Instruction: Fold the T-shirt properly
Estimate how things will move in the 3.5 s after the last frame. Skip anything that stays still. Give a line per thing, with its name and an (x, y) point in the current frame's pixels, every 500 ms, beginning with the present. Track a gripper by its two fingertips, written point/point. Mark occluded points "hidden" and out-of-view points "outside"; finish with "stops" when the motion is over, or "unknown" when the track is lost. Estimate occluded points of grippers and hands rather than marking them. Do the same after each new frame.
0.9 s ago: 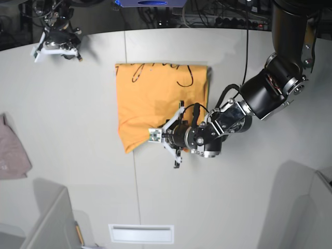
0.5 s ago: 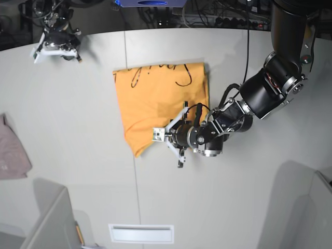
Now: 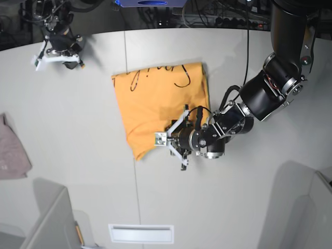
robot's left gripper: (168, 136)/(168, 128) (163, 175)/(161, 145) (209, 162)/(202, 154) (242, 102)/(241, 102) (248, 30)/(248, 30) outside (227, 1)/(227, 1) (224, 8)/(223, 8)
robot's right gripper: (70, 68)/(70, 68) (72, 66)/(72, 66) (74, 73)/(74, 73) (55, 52)/(55, 52) outside outside outside outside

